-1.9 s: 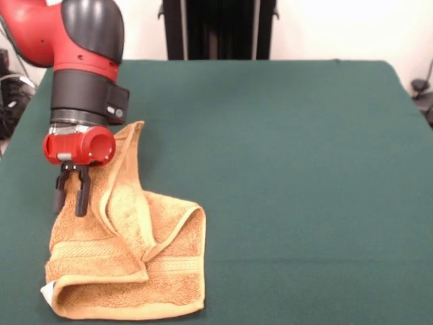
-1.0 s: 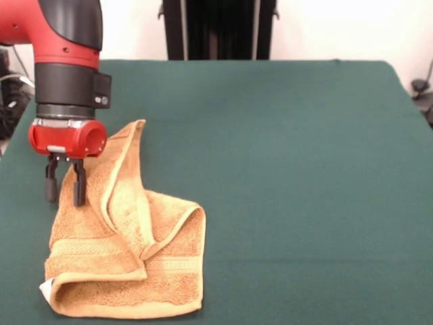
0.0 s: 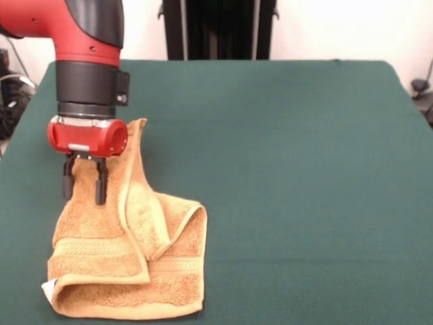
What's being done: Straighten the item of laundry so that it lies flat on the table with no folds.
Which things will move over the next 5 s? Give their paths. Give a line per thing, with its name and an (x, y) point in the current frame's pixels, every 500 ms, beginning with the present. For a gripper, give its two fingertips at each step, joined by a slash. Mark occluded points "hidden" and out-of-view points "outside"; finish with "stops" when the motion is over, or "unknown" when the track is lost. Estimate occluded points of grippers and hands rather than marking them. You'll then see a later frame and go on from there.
orange towel: (124, 234) (130, 234) (129, 234) (129, 234) (129, 234) (130, 233) (133, 233) (146, 239) (153, 244) (150, 241) (147, 238)
gripper: (94, 203)/(72, 199) (119, 204)/(94, 200) (114, 202)/(89, 198) (115, 204)/(90, 199) (117, 204)/(92, 201) (120, 198)/(95, 196) (130, 192)/(106, 191) (155, 199)/(129, 199) (180, 208)/(153, 210) (108, 202)/(86, 206) (101, 188)/(78, 198)

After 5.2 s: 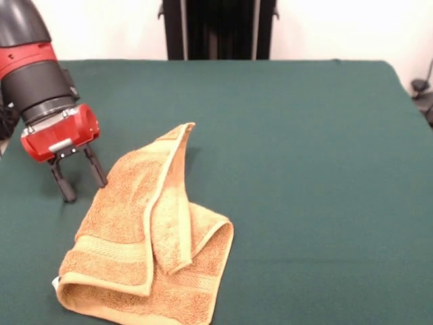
gripper: (102, 186)/(78, 197) (109, 178)/(83, 187) (152, 171)/(121, 179) (225, 177)/(188, 188) (196, 226)/(160, 233) (141, 275)/(110, 279) (141, 289)/(108, 292) (145, 284)/(111, 287) (173, 261)/(139, 264) (221, 270)/(186, 274) (201, 278)/(170, 282)

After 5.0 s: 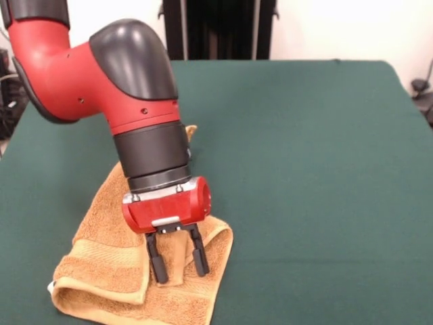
gripper: (201, 278)/(170, 282) (200, 278)/(169, 285) (200, 276)/(170, 283) (192, 271)/(160, 278) (179, 270)/(148, 276) (178, 270)/(147, 275) (158, 272)/(158, 272) (158, 266)/(158, 266) (183, 251)/(183, 251) (198, 248)/(198, 248) (204, 246)/(204, 246)

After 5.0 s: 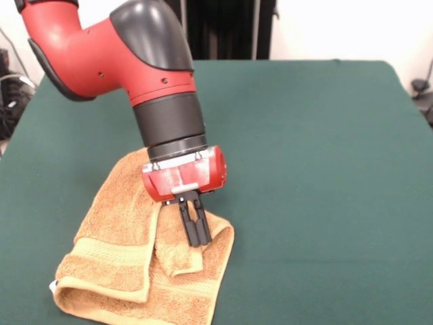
orange towel: (147, 239) (147, 239) (145, 239) (145, 239) (143, 239) (136, 237) (128, 234) (121, 228) (117, 223) stops
gripper: (204, 246)/(204, 246) (197, 245)/(197, 245) (182, 242)/(182, 242) (164, 241)/(164, 241) (140, 240)/(140, 240) (106, 232)/(106, 232) (68, 214)/(68, 214) (34, 191)/(34, 191) outside outside (20, 122)/(20, 122)

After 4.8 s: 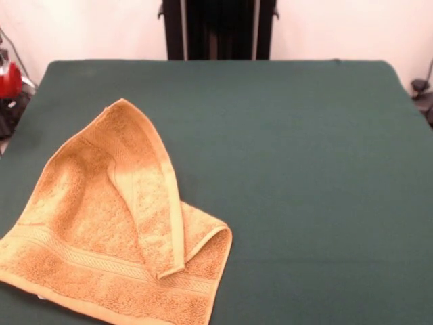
orange towel: (117, 223) (117, 223) (117, 223) (117, 223) (116, 222) (115, 221) (115, 221) (116, 221) (117, 221) (120, 214) (124, 194)
gripper: (7, 135)/(7, 135) (35, 115)/(35, 115) (91, 130)/(91, 130) (149, 174)/(149, 174) (128, 223)/(128, 223) (116, 229)/(116, 229) (116, 229)/(116, 229) (118, 228)/(118, 228) (121, 228)/(121, 228) (125, 221)/(125, 221) (133, 193)/(133, 193)

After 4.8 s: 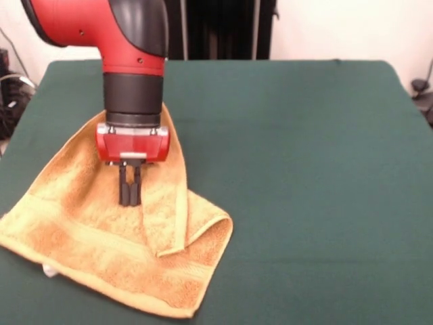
orange towel: (122, 204) (127, 177) (128, 171) (128, 169) (129, 170) (130, 173) (134, 188) (133, 215) (132, 238) (133, 245) (133, 244)
gripper: (131, 206)/(131, 206) (137, 174)/(137, 174) (146, 153)/(146, 153) (144, 162)/(144, 162) (144, 165)/(144, 165) (145, 168)/(145, 168) (151, 180)/(151, 180) (153, 205)/(153, 205) (154, 245)/(154, 245) (151, 242)/(151, 242) (152, 204)/(152, 204)

